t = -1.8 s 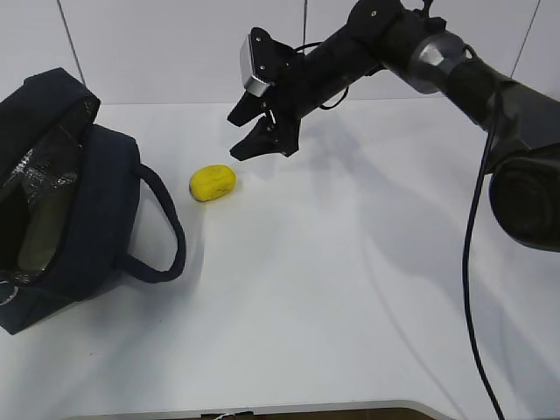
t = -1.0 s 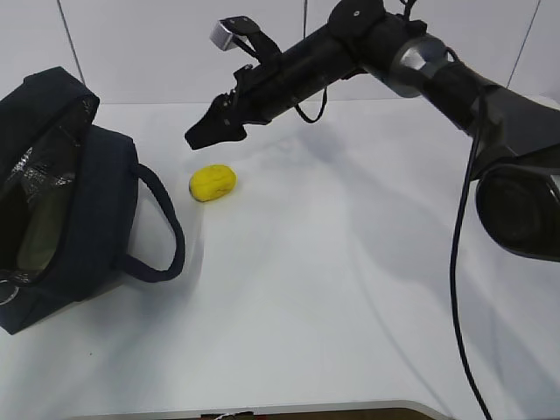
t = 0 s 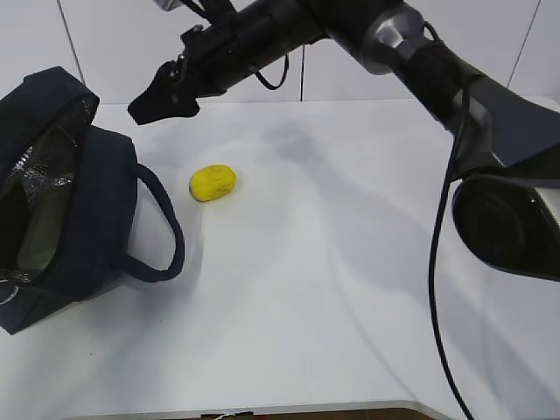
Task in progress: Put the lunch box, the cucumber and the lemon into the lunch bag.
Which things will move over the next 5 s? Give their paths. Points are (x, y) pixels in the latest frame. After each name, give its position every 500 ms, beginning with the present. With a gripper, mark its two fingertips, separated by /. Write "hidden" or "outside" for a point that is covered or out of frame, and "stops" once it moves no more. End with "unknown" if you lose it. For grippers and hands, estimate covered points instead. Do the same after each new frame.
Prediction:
robot's right gripper: (135, 118)/(152, 98) (151, 147)/(157, 111) (171, 144)/(178, 109) (196, 174)/(195, 139) (204, 190)/(198, 156) (223, 200)/(216, 169) (220, 202)/(212, 170) (214, 196)/(204, 162) (214, 203)/(203, 169) (212, 199)/(202, 167) (210, 190)/(203, 170)

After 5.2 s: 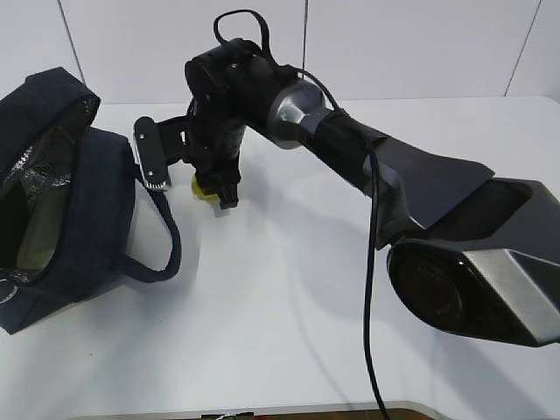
yellow lemon: (215, 183) (215, 178) (199, 153) (177, 117) (137, 100) (87, 98) (36, 97) (52, 106) (59, 138) (46, 149) (42, 153)
robot's right gripper: (212, 189)/(206, 169) (211, 183)/(206, 164) (188, 155)/(188, 135) (169, 100)/(184, 84) (72, 68)/(100, 68) (16, 53)/(48, 63) (17, 68)/(48, 75) (39, 77)/(68, 79) (62, 125)/(92, 126) (36, 115)/(64, 115) (32, 141)/(56, 138)

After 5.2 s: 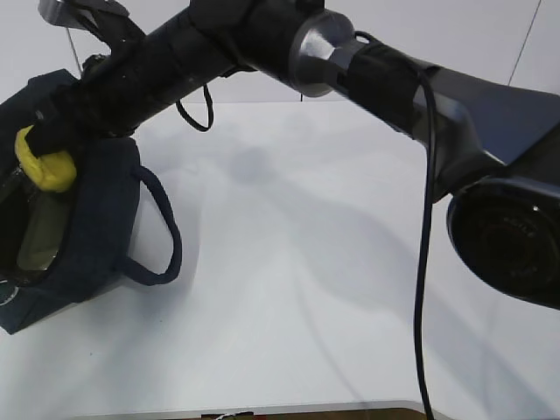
yellow lemon: (46, 158) (34, 180) (27, 192) (24, 196) (21, 201) (21, 201) (21, 201) (21, 201) (20, 202) (23, 204) (72, 191)
navy lunch bag: (63, 201) (63, 201) (63, 201) (63, 201) (63, 201) (63, 201) (63, 201) (63, 201) (63, 201) (65, 200) (100, 189)
pale green lunch box: (46, 228) (46, 228) (46, 228) (46, 228) (46, 228) (46, 228) (46, 228) (46, 228) (50, 227) (63, 221) hidden
robot's left gripper: outside outside outside outside outside outside outside outside outside outside (44, 124)/(44, 124)
robot's right gripper: (34, 142)/(57, 137) (47, 153)/(75, 143) (47, 143)/(77, 133) (106, 127)/(141, 125) (109, 152)/(143, 155) (102, 196)/(136, 200) (108, 215)/(133, 217) (105, 213)/(135, 216) (113, 214)/(122, 215) (123, 211)/(124, 211) (170, 152)/(170, 152)

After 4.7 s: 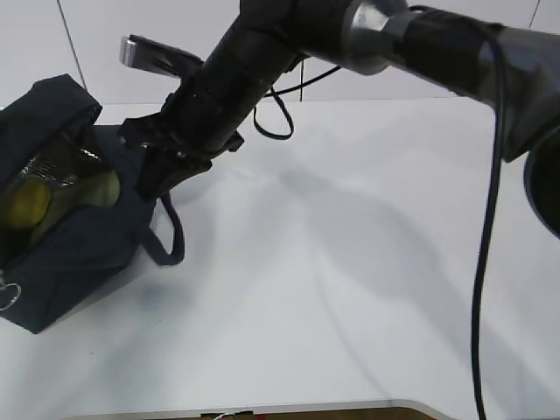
yellow lemon: (25, 205) (112, 179) (223, 169) (258, 182) hidden hidden hidden hidden hidden hidden hidden
navy lunch bag: (66, 199) (130, 179) (234, 166) (277, 186) (294, 184) (292, 182) (293, 181) (297, 182) (302, 183) stops
pale green lunch box: (72, 216) hidden hidden hidden hidden hidden hidden hidden hidden hidden (305, 198)
robot's left gripper: outside (94, 119)/(94, 119) (205, 88)/(205, 88) (258, 125)/(258, 125) (260, 115)/(261, 115) (263, 126)/(263, 126) (260, 123)/(260, 123) stops
robot's right gripper: (145, 189)/(146, 189) (211, 114)/(212, 114) (293, 109)/(294, 109) (339, 128)/(339, 128) (329, 112)/(329, 112) (322, 114)/(322, 113) (310, 109)/(317, 105) (303, 99)/(325, 88) (303, 141)/(321, 127) (304, 270)/(317, 247) (299, 290)/(312, 258)

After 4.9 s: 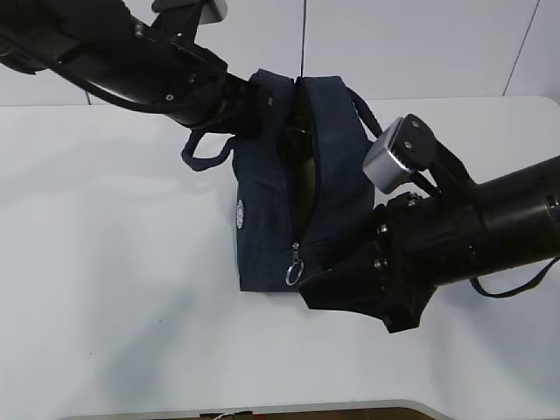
robot's left gripper: (257, 124)/(257, 124) (257, 122)/(257, 122) (257, 122)/(257, 122) (257, 122)/(257, 122) (256, 121)/(257, 121) (256, 121)/(257, 121) (256, 121)/(257, 121) (256, 121)/(257, 121) (244, 126)/(265, 128) (225, 96)/(263, 100) (218, 129)/(255, 134)
robot's right gripper: (304, 299)/(317, 267) (291, 311)/(304, 280) (296, 296)/(309, 266) (287, 288)/(300, 260) (270, 303)/(282, 275) (266, 289)/(278, 262) (273, 282)/(280, 267) (278, 272)/(278, 272) stops

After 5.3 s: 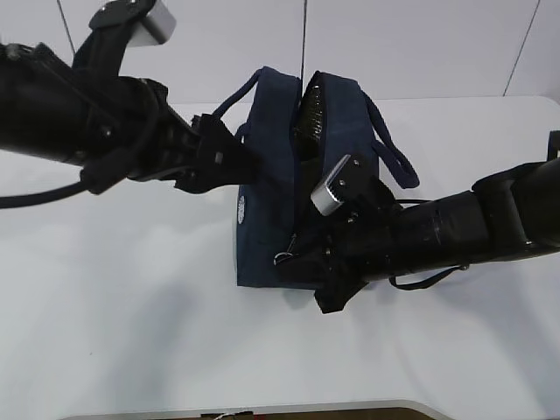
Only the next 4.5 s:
robot's left gripper: (222, 157)/(258, 165) (267, 176)/(302, 188) (264, 200)/(294, 222) (233, 196)/(259, 220) (236, 196)/(265, 213) (245, 192)/(274, 207) (246, 189)/(266, 200) (250, 196)/(259, 202) (257, 202)/(257, 202) (256, 201)/(256, 201)
robot's right gripper: (279, 272)/(279, 272) (279, 272)/(279, 272) (279, 271)/(279, 271) (279, 271)/(279, 271) (279, 272)/(279, 272) (279, 272)/(279, 272) (279, 272)/(279, 272) (279, 271)/(279, 271) (279, 271)/(279, 271) (281, 283)/(282, 283)

